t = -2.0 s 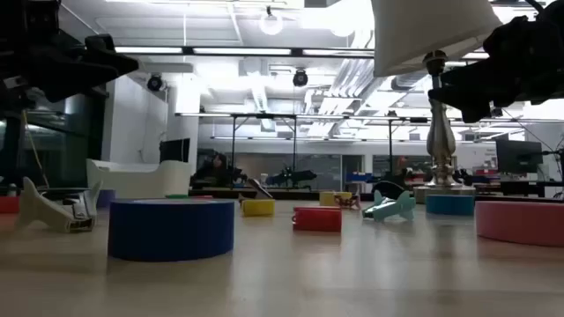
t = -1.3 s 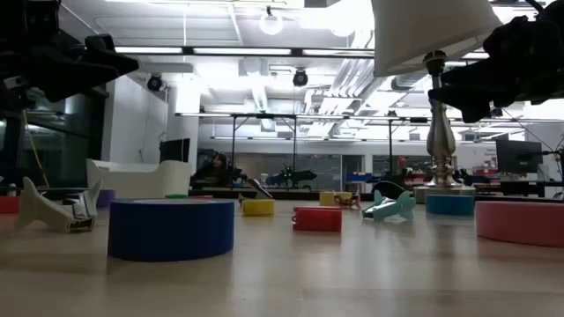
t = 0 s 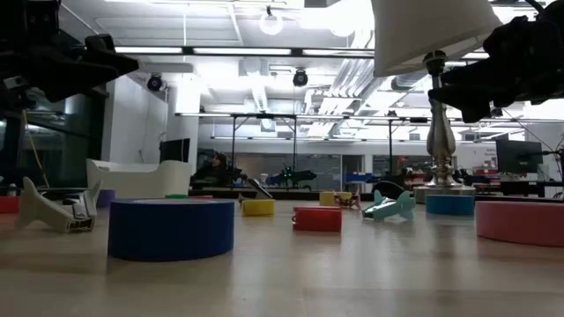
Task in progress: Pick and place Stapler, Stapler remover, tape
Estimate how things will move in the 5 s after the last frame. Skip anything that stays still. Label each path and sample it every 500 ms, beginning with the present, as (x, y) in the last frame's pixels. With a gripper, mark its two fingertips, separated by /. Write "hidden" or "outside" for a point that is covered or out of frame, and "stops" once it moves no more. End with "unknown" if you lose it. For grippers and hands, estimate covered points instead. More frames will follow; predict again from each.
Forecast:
light blue tape roll: (450, 204) (450, 204) (450, 204) (450, 204) (450, 204) (450, 204) (451, 204) (452, 204) (453, 204) (463, 188) (544, 141)
robot's right gripper: (440, 81)/(429, 95) (440, 81)/(429, 94) (436, 85)/(427, 96) (436, 75)/(428, 95) (438, 61)/(432, 84) (428, 97)/(436, 117) (441, 162)/(465, 174) (453, 192)/(482, 199) (458, 208)/(484, 212) (470, 205)/(474, 205) (559, 160)/(562, 162)

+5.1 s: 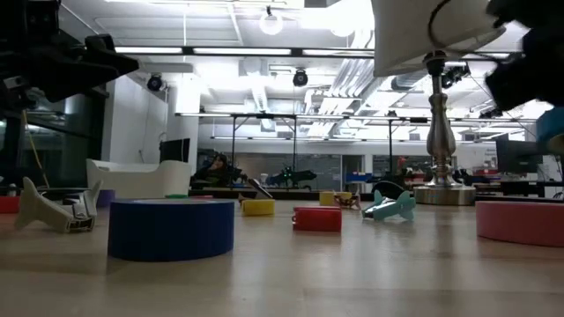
robot's right gripper: outside outside outside outside outside outside outside (516, 170)/(521, 174) (520, 202)/(524, 201) (523, 195)/(527, 198) (531, 206)/(535, 208)

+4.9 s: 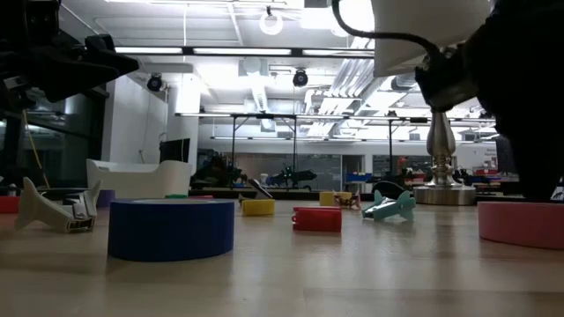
pink tape roll: (535, 225) (541, 225) (551, 188) (555, 147) hidden hidden hidden hidden hidden hidden hidden
robot's right gripper: (531, 200)/(535, 203) (541, 230)/(543, 228) (546, 223)/(546, 223) outside outside outside outside outside (512, 68)/(524, 81) (401, 97)/(419, 104) (329, 152)/(349, 161)

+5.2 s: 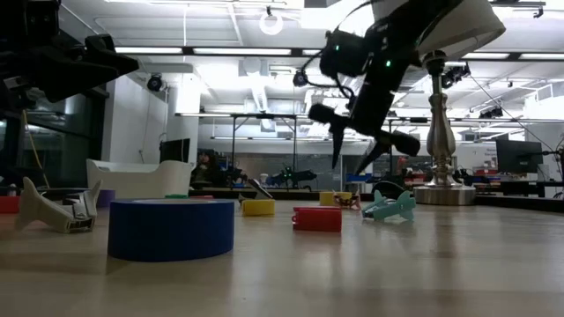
yellow tape roll: (336, 199) (332, 199) (332, 199) (333, 199) (394, 162) (455, 125) (516, 88) hidden hidden hidden hidden
robot's right gripper: (334, 166)/(353, 174) (332, 186)/(350, 193) (336, 195)/(354, 201) (339, 203)/(353, 207) (349, 201)/(352, 202) (394, 148)/(396, 148) (517, 98)/(518, 98) outside outside outside outside

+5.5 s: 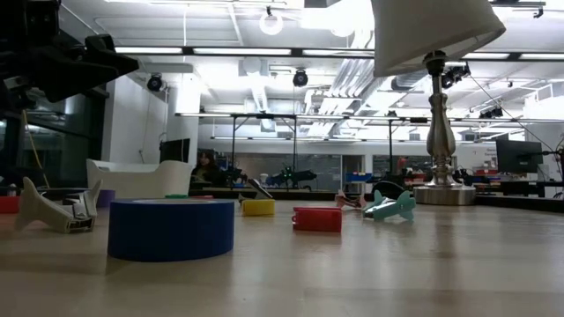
pink staple remover: (350, 201) (350, 201) (350, 201) (350, 201) (349, 201) (351, 201) (349, 193) (342, 149) (338, 110) (332, 95) (323, 85)
robot's left gripper: (139, 57)/(120, 66) (139, 57)/(120, 66) (139, 57)/(120, 66) (139, 57)/(120, 66) (139, 57)/(120, 66) (139, 57)/(120, 66) (139, 57)/(120, 66) (139, 57)/(120, 66) (139, 57)/(120, 66) (152, 60)/(145, 79) (150, 49)/(143, 66)
robot's right gripper: outside (440, 87)/(420, 84) (384, 142)/(366, 138) (369, 189)/(349, 182) (367, 202)/(346, 195) (367, 209)/(349, 204) (363, 207)/(357, 205) (347, 153)/(345, 150) (346, 113)/(344, 111) (344, 109)/(343, 108) (331, 96)/(331, 96)

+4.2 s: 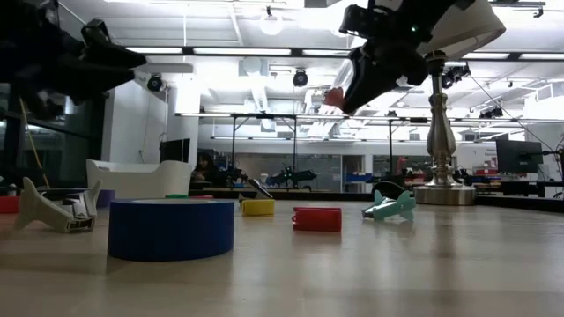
pink staple remover: (337, 101) (328, 91) (316, 77) (302, 58) (298, 55) (294, 49) (292, 42) (288, 31) (287, 28) (280, 34) (230, 33)
robot's left gripper: (148, 53)/(137, 68) (154, 62)/(148, 80) (153, 33)/(150, 45) (156, 23)/(158, 22) (210, 12)/(213, 13) outside/(279, 3) (292, 3)/(294, 1) (290, 11)/(292, 8) (291, 9)/(292, 7) (291, 11)/(292, 9) (255, 28)/(253, 24)
robot's right gripper: (346, 110)/(344, 109) (341, 106)/(340, 105) (321, 87)/(322, 87) (307, 68)/(308, 68) (300, 63)/(302, 65) (297, 57)/(298, 59) (293, 49)/(294, 52) (287, 33)/(288, 36) (287, 34)/(288, 36) (288, 37)/(290, 42) (322, 53)/(325, 59)

